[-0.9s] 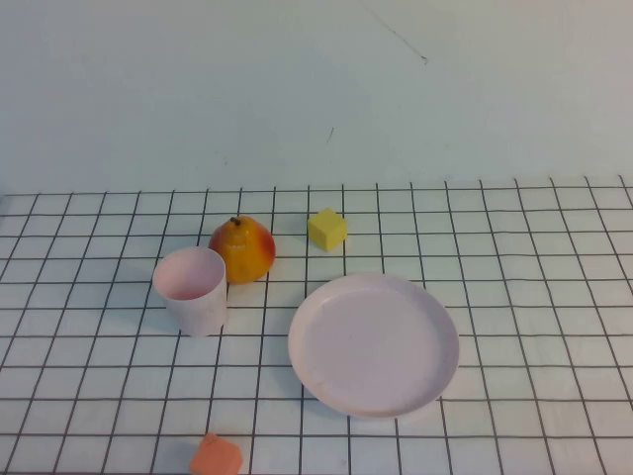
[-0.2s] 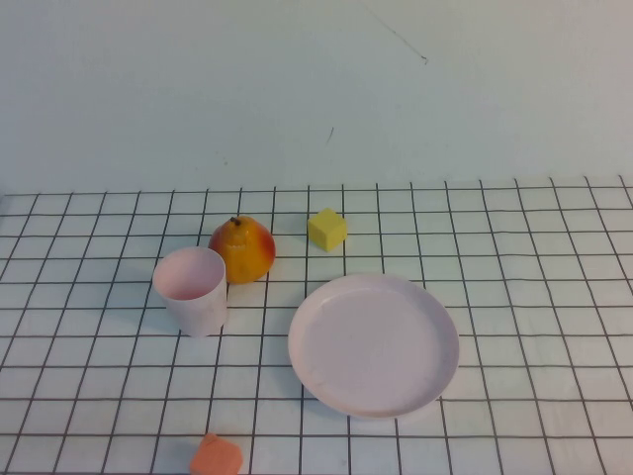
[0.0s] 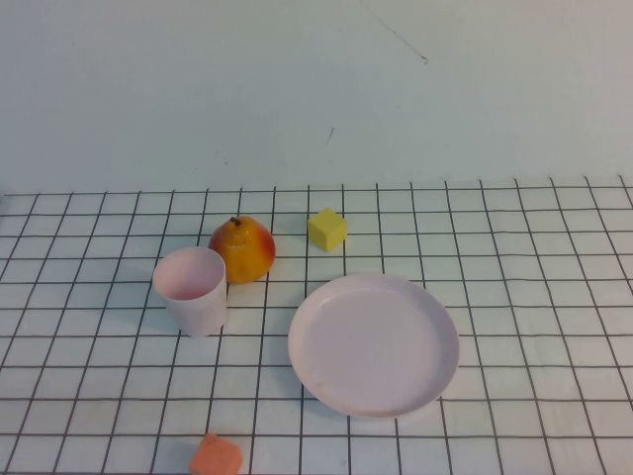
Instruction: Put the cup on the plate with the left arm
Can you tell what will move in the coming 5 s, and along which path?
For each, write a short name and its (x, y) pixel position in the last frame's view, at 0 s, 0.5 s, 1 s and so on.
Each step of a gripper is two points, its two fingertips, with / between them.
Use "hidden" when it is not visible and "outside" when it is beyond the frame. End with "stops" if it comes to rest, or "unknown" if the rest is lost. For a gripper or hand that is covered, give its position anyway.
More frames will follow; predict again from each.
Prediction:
pink cup: (192, 291) (192, 291) (192, 291) (192, 291) (194, 291) (199, 292) (203, 292) (287, 303) (372, 316) stops
robot's left gripper: outside outside outside outside (8, 134)/(38, 133) (127, 173)/(168, 177) (176, 226)/(186, 227) (278, 221)/(279, 221) (362, 242)/(366, 245) (304, 79)/(317, 85) outside

